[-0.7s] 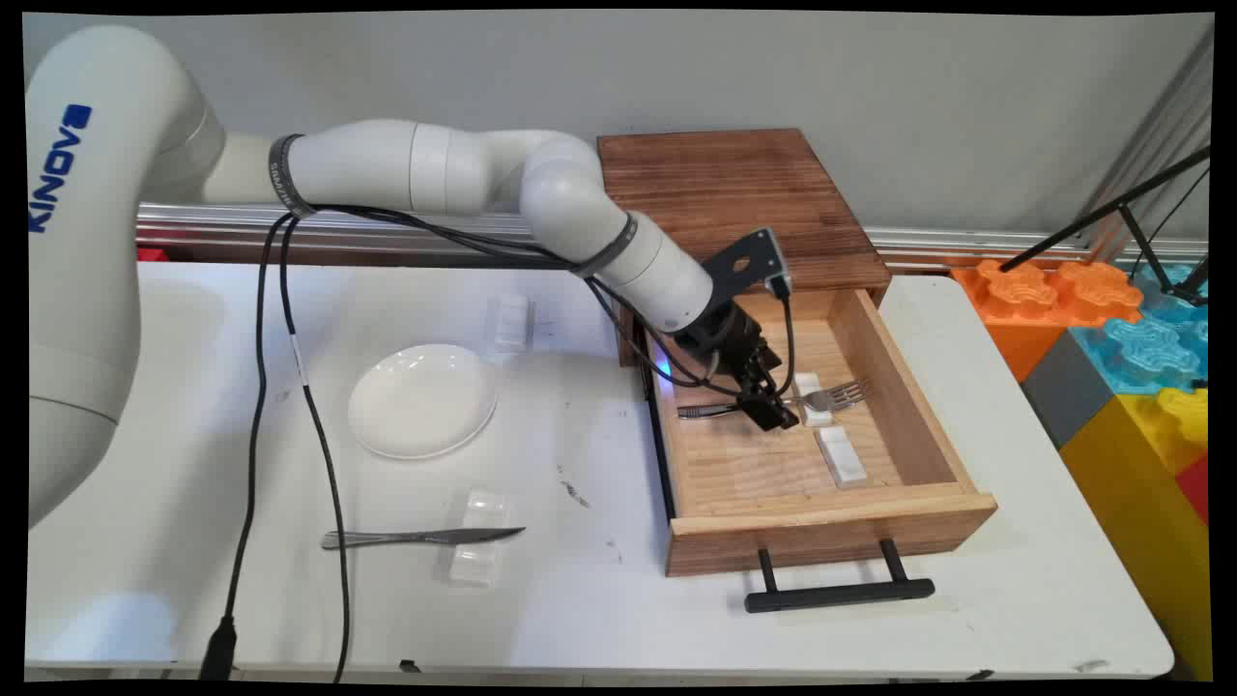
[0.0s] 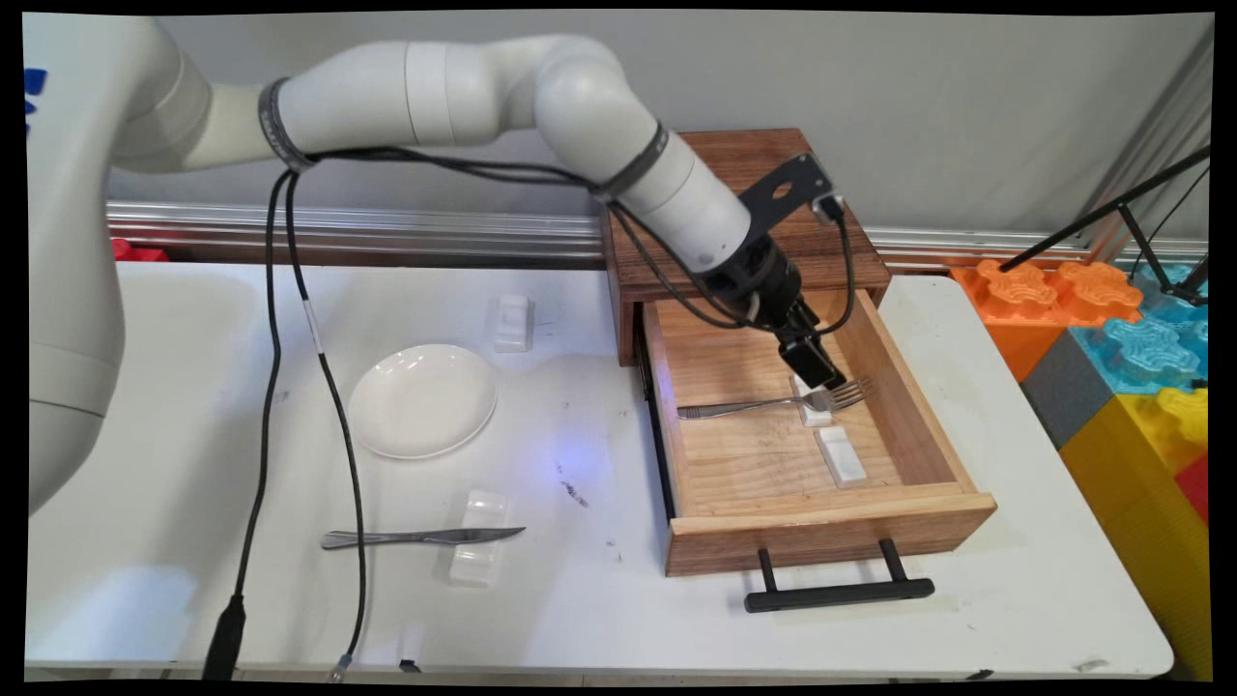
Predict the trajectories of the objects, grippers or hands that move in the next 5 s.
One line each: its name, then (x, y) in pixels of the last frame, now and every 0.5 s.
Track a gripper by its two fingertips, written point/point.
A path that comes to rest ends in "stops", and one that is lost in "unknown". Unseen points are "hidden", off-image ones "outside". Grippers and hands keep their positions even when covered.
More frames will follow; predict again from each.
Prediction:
robot gripper: (837, 383)/(821, 336) (798, 372)/(781, 319) (710, 375)/(698, 313) (608, 383)/(603, 313) (485, 420)/(491, 346) (403, 465)/(421, 387) (367, 516)/(391, 436) (378, 551)/(400, 471) (396, 565)/(416, 488) (408, 567)/(425, 499) (420, 557)/(431, 512)

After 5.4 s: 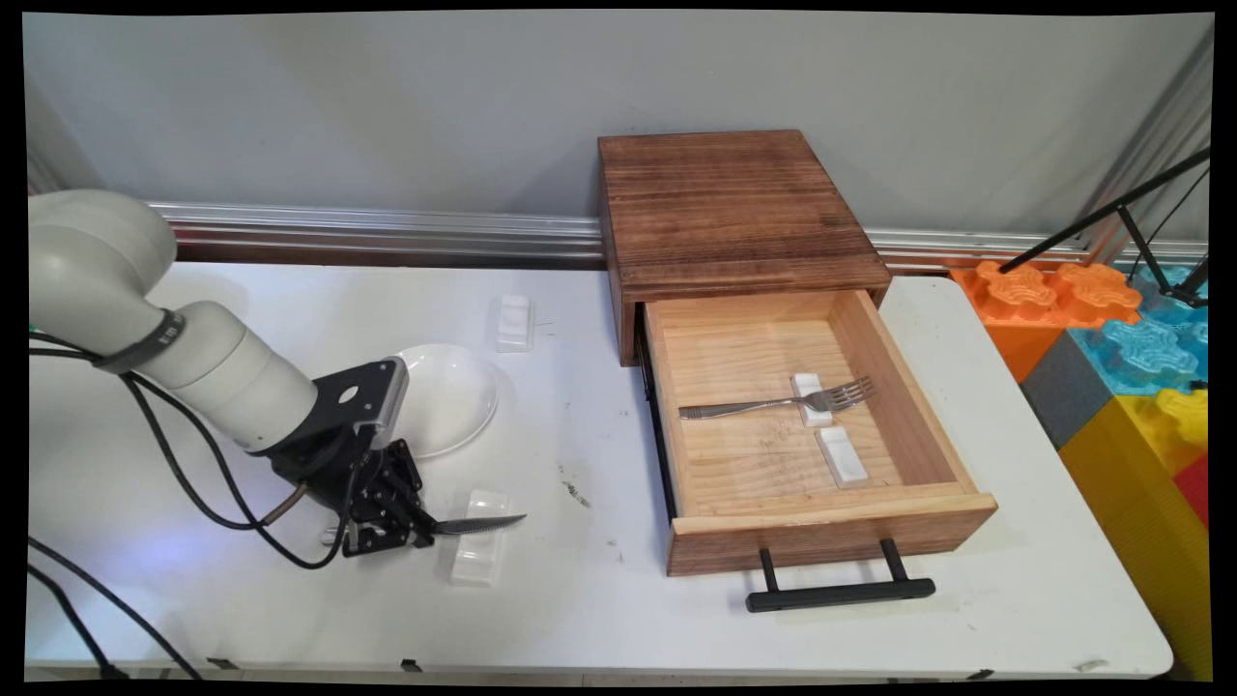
metal table knife: (425, 530) (425, 512) (436, 478) (503, 430) (591, 387) (695, 385) (771, 381) (806, 397) (812, 421) (809, 444) (803, 457)
robot gripper: (429, 539)/(435, 524) (426, 521)/(433, 508) (438, 492)/(446, 476) (509, 446)/(512, 430) (599, 404)/(599, 389) (701, 402)/(699, 387) (777, 399)/(773, 383) (813, 414)/(810, 399) (818, 437)/(815, 421) (814, 458)/(811, 442) (806, 471)/(804, 455)

